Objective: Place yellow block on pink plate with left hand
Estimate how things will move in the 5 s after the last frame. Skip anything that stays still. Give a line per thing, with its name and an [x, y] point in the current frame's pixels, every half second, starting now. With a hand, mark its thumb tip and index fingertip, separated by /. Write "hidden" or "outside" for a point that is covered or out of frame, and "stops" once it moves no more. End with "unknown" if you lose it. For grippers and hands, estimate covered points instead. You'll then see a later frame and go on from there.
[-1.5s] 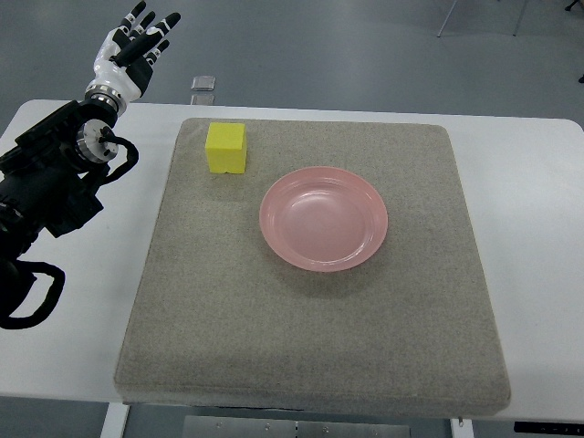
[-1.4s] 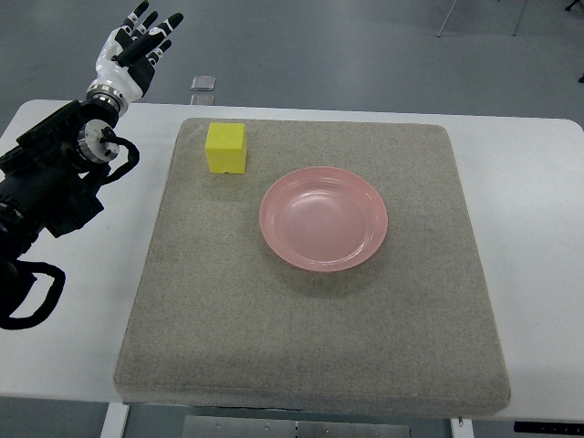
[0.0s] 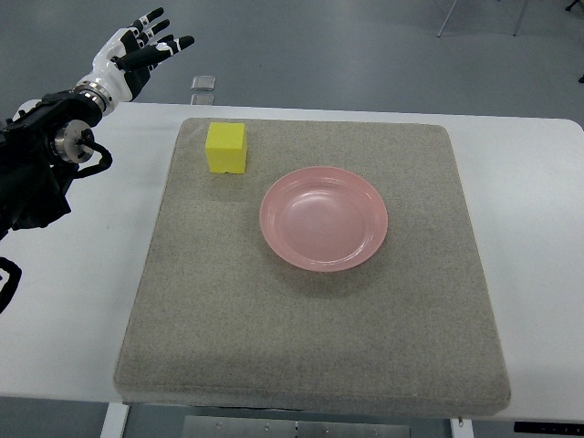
yellow block: [226, 148] [226, 148] [226, 148] [226, 148] [226, 148] [226, 148] [226, 148] [226, 147] [224, 141] [241, 148] [271, 166]
black and white robot hand: [192, 39]/[162, 10] [204, 74]/[197, 24] [222, 122]/[245, 64] [222, 150]/[257, 95] [215, 167]/[254, 116] [218, 170]/[255, 119] [219, 168]/[253, 123] [222, 162]/[248, 132] [226, 151]/[244, 128] [243, 158]/[261, 139] [271, 177]/[293, 160]

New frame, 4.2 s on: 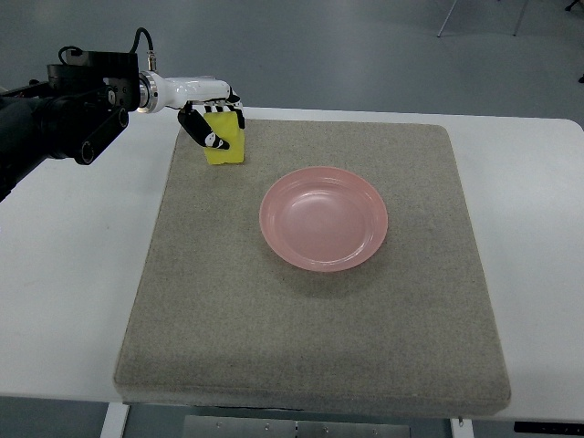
yellow block: [224, 138] [254, 156] [284, 174] [314, 192] [313, 199] [319, 208] [324, 213] stops
black and white robot hand: [227, 147]/[243, 127] [255, 166]/[274, 148] [283, 185]/[306, 169] [310, 204]/[338, 190] [311, 211]/[336, 197] [308, 220]/[349, 194] [296, 216]/[356, 176] [257, 176]/[312, 127] [224, 127]/[256, 65] [216, 89]/[212, 29] [215, 65]/[180, 20]

